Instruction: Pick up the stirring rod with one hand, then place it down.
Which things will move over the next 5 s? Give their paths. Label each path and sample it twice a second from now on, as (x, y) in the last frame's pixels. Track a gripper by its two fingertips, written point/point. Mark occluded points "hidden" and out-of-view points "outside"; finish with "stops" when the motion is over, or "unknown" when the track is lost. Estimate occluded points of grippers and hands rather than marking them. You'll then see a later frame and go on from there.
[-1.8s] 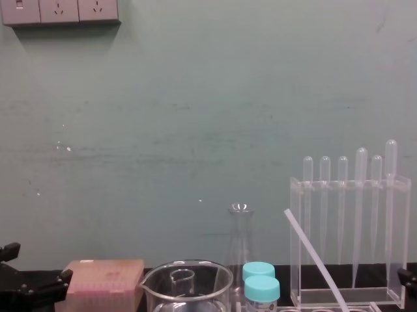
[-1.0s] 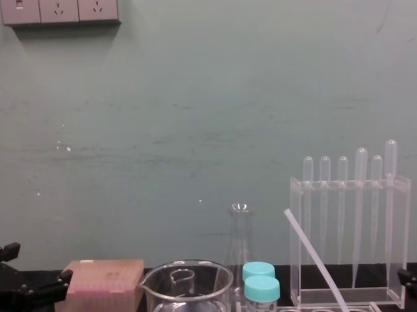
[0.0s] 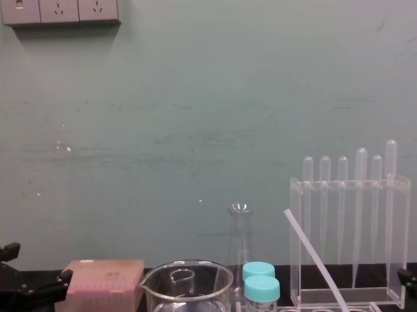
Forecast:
white stirring rod: (331, 284) (331, 284) (331, 284) (331, 284) (331, 284) (331, 284) (331, 284) (331, 284) (331, 284) (333, 285) (337, 275)
right black gripper: (401, 274)/(416, 253) outside outside outside (324, 142)/(373, 117) (281, 211)/(319, 192) (283, 229)/(319, 212) (284, 244)/(319, 228) (287, 242)/(315, 229) (297, 238)/(310, 232) (304, 224)/(312, 221)

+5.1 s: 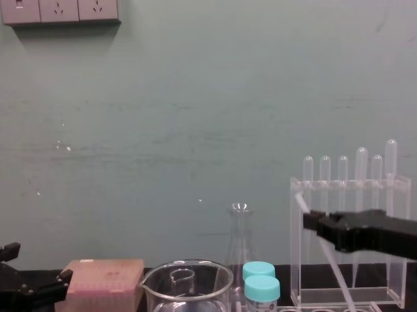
white stirring rod: (338, 272) (337, 186) (363, 169) stops
right black gripper: (306, 220)/(313, 217) (323, 131)/(331, 127) (355, 114)/(366, 109) stops

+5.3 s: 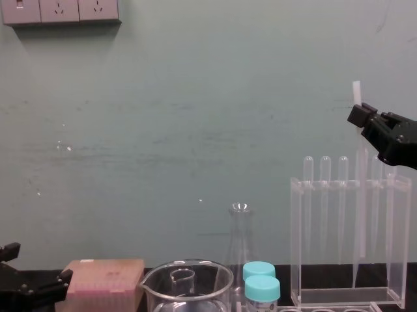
white stirring rod: (361, 170) (358, 181) (352, 209) (343, 236) (335, 262) (331, 273) (331, 278) (331, 284) stops
right black gripper: (352, 114)/(364, 110) (347, 126)/(358, 121) (337, 151)/(347, 146) (324, 180)/(333, 175) (310, 208)/(318, 204) (304, 219)/(312, 214) (299, 219)/(313, 210) (300, 195)/(328, 181) (333, 174)/(372, 160) (362, 224)/(406, 208) (359, 245)/(401, 228)

